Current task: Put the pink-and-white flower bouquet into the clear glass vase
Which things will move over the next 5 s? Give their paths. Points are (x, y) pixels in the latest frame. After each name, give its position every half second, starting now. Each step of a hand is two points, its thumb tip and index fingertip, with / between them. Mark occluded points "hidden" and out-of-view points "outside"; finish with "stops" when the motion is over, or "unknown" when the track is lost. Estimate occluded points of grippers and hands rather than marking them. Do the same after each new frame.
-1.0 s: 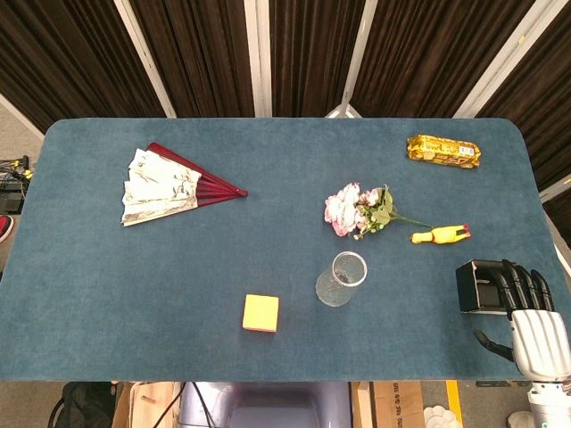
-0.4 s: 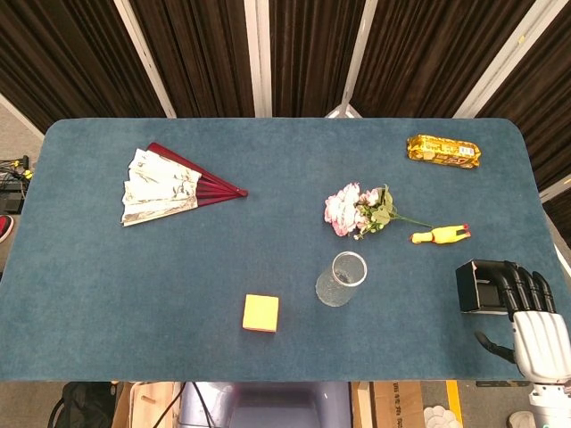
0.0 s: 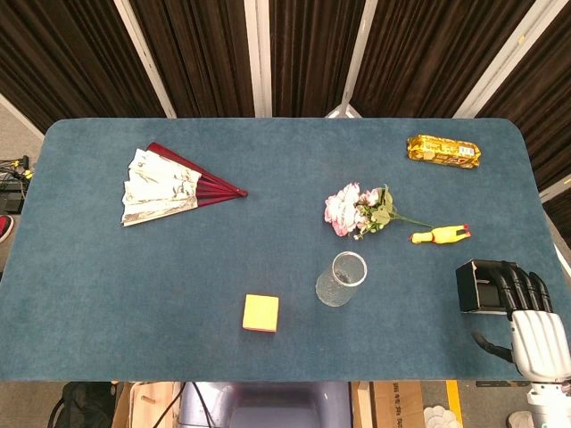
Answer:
pink-and-white flower bouquet: (362, 210) (362, 210) (362, 210) (362, 210) (362, 210) (361, 210) (357, 217) (357, 206) (366, 160) (376, 126) (374, 121)
five-fingered robot hand: (474, 333)/(492, 269) (450, 289)/(462, 223) (416, 255)/(420, 192) (383, 240)/(384, 181) (368, 237)/(369, 185) (353, 233)/(352, 183) (352, 234)/(348, 192) (352, 220)/(352, 180) (359, 169)/(368, 132) (366, 134)/(385, 91) (362, 128)/(387, 81)

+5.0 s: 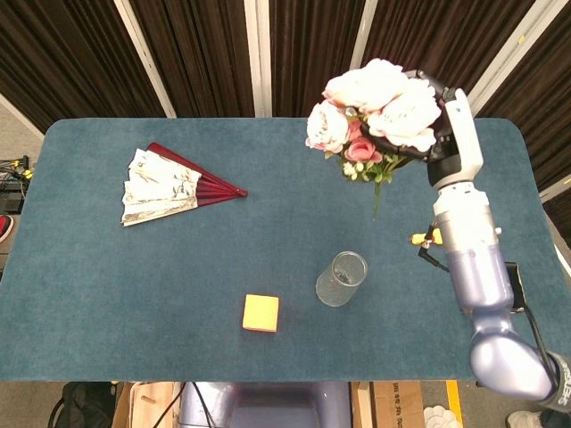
pink-and-white flower bouquet: (374, 121) (363, 168) (355, 179) (339, 184) (329, 188) (338, 196) (351, 209) (357, 224) (352, 243) (350, 255) (340, 263)
five-fingered robot hand: (362, 128)/(387, 81) (352, 171)/(375, 128) (345, 182)/(365, 142) (330, 186)/(349, 147) (321, 189)/(338, 153) (330, 196)/(346, 163) (345, 212)/(360, 177) (351, 233)/(367, 192) (352, 260)/(365, 206) (364, 282)/(367, 204) (396, 305)/(404, 225)

